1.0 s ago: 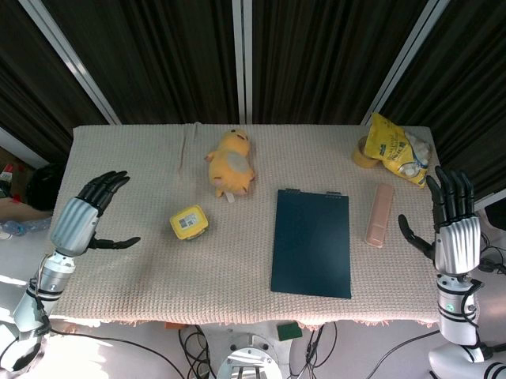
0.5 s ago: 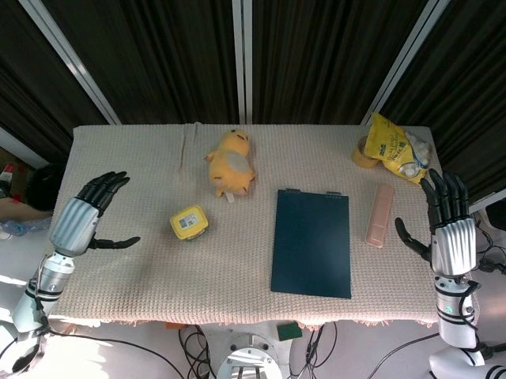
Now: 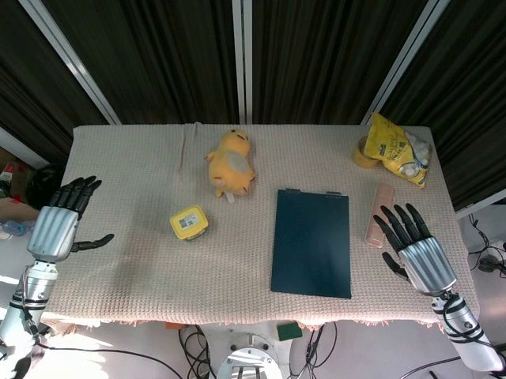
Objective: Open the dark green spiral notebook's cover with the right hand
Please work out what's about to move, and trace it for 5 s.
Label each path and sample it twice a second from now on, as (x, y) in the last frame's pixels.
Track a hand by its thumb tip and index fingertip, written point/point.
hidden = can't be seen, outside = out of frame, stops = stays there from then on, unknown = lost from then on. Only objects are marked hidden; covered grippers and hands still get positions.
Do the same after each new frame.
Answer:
dark green spiral notebook: (311, 242) (311, 242) (311, 242) (311, 242) (311, 241) (311, 239) (311, 239) (311, 238) (309, 236) (308, 232) (311, 226)
left robot hand: (113, 235)/(100, 182) (97, 246)/(81, 194) (94, 247)/(77, 195) (91, 248)/(74, 196) (91, 247)/(74, 195) (91, 248)/(75, 196) (92, 249)/(76, 197) (91, 249)/(75, 197) (92, 249)/(76, 197) (90, 248)/(72, 195) (85, 246)/(67, 193)
right robot hand: (384, 253)/(375, 216) (364, 284)/(342, 249) (353, 299)/(328, 259) (347, 304)/(322, 262) (345, 297)/(324, 260) (345, 294)/(332, 268) (343, 293)/(331, 268) (342, 292)/(331, 267) (341, 278)/(336, 266) (343, 253)/(342, 243) (355, 176)/(358, 166)

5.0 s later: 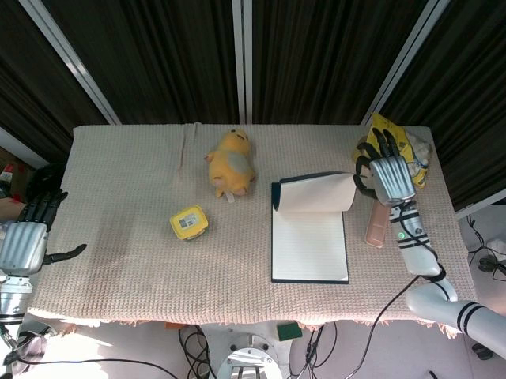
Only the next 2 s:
dark green spiral notebook: (311, 226) (311, 200) (308, 190) stops
left robot hand: (85, 246)/(67, 193) (82, 243)/(63, 191) (79, 242)/(60, 190) (81, 244)/(62, 192) (82, 255)/(63, 203)
right robot hand: (355, 176)/(358, 166) (352, 135)/(360, 115) (345, 128)/(361, 81) (360, 178)/(371, 123) (417, 278)/(441, 228)

